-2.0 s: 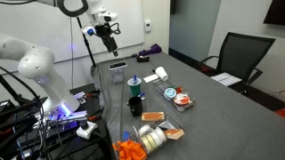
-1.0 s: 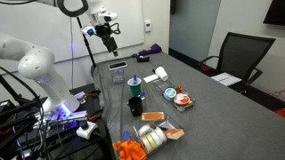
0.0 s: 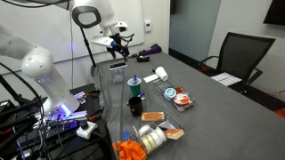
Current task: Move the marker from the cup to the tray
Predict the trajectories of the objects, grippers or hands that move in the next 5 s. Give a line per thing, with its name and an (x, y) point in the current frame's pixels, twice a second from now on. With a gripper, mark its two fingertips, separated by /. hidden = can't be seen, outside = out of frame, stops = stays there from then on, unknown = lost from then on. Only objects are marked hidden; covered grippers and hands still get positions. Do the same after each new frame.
gripper: (126, 61)/(116, 58) (130, 63)/(117, 61) (130, 62)/(118, 61) (137, 66)/(125, 66) (140, 72)/(128, 72) (141, 75)/(130, 76) (142, 78)/(131, 78) (142, 78)/(131, 79) (141, 77)/(130, 78) (138, 78)/(133, 78) (136, 78)/(134, 78)

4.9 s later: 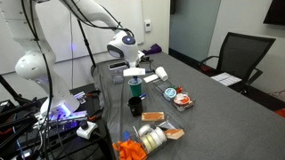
blue-capped marker: (136, 84) (135, 84) (135, 76) (135, 67) (141, 55) (155, 60) (161, 68) (163, 77) (164, 83) stops
gripper: (136, 78)/(134, 78) (136, 77)/(134, 78) (135, 70)/(133, 71) (134, 60)/(132, 60) (143, 44)/(141, 44) (160, 46)/(158, 46) (170, 64)/(169, 63) (172, 70)/(170, 69) (170, 74)/(169, 73) (169, 77)/(167, 75) (171, 76)/(164, 73)

